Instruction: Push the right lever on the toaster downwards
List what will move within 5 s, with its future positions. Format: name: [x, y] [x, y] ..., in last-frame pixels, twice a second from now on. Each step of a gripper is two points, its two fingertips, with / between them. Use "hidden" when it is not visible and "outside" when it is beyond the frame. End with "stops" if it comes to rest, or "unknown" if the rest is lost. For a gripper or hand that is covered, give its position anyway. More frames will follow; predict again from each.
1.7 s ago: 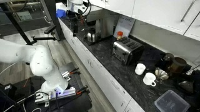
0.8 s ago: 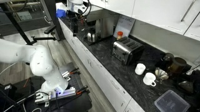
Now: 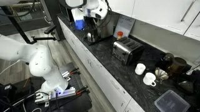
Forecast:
gripper: [95, 38]/[91, 29] [107, 42]/[103, 32] [108, 42]/[104, 32] [108, 42]/[104, 32] [115, 43]/[110, 34] [115, 45]/[112, 36] [115, 50]/[112, 42] [117, 51]/[114, 42] [123, 50]/[121, 41] [123, 45]/[122, 37] [120, 47]/[120, 38]

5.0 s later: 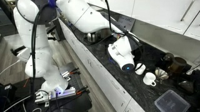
gripper: [120, 47]/[120, 38] [117, 51]/[117, 43] [121, 54]/[120, 46] [122, 53]/[121, 45] [122, 53]/[121, 45] [122, 53]/[121, 45] [122, 54]/[121, 46] [124, 54]/[123, 46] [125, 55]/[124, 47] stops

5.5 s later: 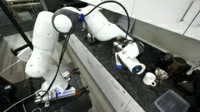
gripper: [123, 56]/[122, 48] [122, 56]/[121, 49] [121, 57]/[120, 50] [121, 58]/[120, 50] [121, 56]/[120, 49] [120, 50]/[118, 42] [119, 47]/[116, 40] [120, 48]/[115, 41] [127, 50]/[120, 44] [129, 49]/[122, 43] [127, 48]/[120, 43]

